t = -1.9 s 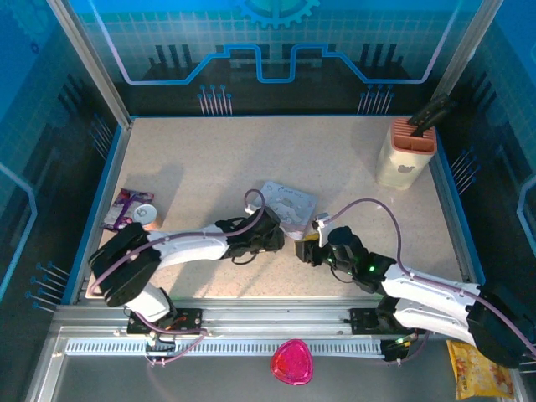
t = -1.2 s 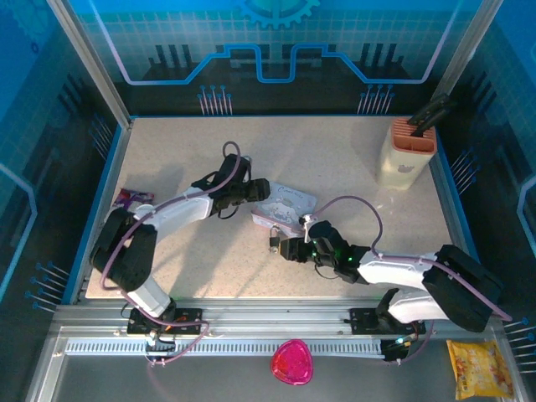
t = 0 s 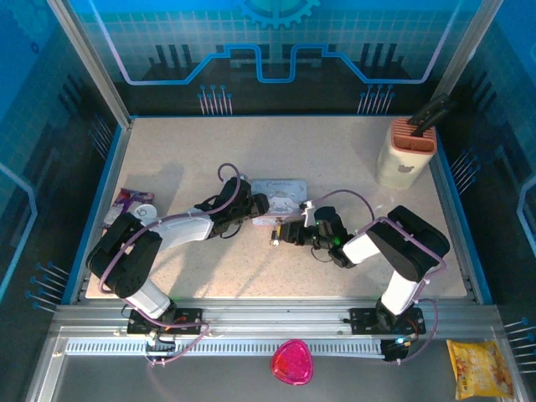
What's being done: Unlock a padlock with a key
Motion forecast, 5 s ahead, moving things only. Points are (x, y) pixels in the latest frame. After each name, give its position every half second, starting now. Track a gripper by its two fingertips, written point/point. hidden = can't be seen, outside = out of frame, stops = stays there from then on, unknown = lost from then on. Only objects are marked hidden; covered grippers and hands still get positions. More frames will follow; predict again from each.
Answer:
blue cartoon tin box: (279, 203) (279, 203) (278, 203) (278, 204) (276, 205) (277, 206) (278, 206) (282, 205) (289, 205) (292, 208) (292, 209)
small padlock with key: (276, 235) (275, 236) (274, 237) (274, 237) (275, 238) (282, 236) (288, 231) (295, 226) (305, 224) (308, 226) (309, 226)
robot's left gripper: (246, 205)/(263, 201) (245, 206)/(262, 201) (244, 206)/(261, 202) (244, 207)/(260, 202) (242, 210)/(258, 204) (250, 219)/(264, 212) (255, 224)/(270, 216) (257, 225)/(272, 218) (247, 220)/(265, 215) (255, 222)/(274, 218) (257, 221)/(276, 216)
robot's right gripper: (279, 229)/(286, 229) (278, 231)/(284, 231) (277, 237)/(284, 236) (275, 235)/(279, 234) (280, 235)/(281, 235) (285, 236)/(286, 236) (293, 230)/(293, 230) (298, 224)/(298, 224) (315, 221)/(316, 221) (310, 227)/(311, 227) (314, 227)/(315, 227)

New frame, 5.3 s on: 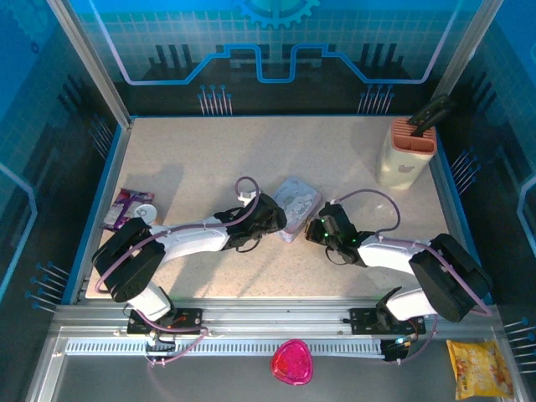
small padlock with key: (309, 227) (310, 225) (311, 224) (309, 223) (316, 222) (323, 229) (328, 242) (332, 250) stops
robot's left gripper: (261, 221)/(279, 216) (261, 220)/(279, 215) (262, 220)/(280, 215) (263, 220)/(280, 214) (263, 220)/(281, 214) (233, 218)/(253, 215) (195, 227)/(218, 225) (192, 227)/(217, 226) (179, 213)/(211, 213) (172, 192)/(204, 194) (175, 190)/(205, 193)
robot's right gripper: (312, 228)/(313, 228) (313, 224)/(313, 224) (315, 224)/(316, 224) (313, 224)/(313, 224) (317, 222)/(318, 222) (335, 228)/(335, 228) (335, 246)/(336, 246) (333, 250)/(340, 252) (335, 224)/(358, 225) (344, 204)/(375, 199) (348, 198)/(378, 194)

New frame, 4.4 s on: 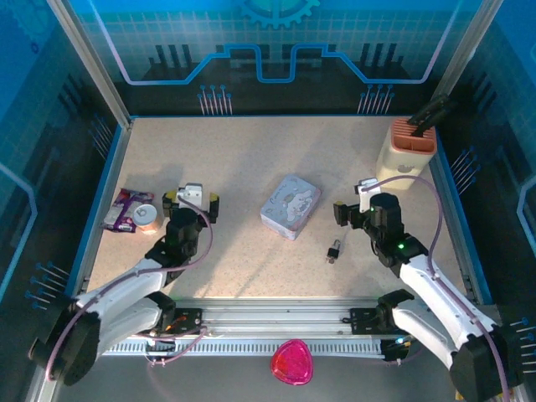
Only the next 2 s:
robot's left gripper: (174, 192)/(206, 194) (177, 191)/(207, 195) (170, 185)/(199, 184) stops
robot's right gripper: (341, 203)/(372, 197) (347, 202)/(377, 198) (344, 196)/(371, 192) (352, 186)/(381, 185) (352, 186)/(381, 186)

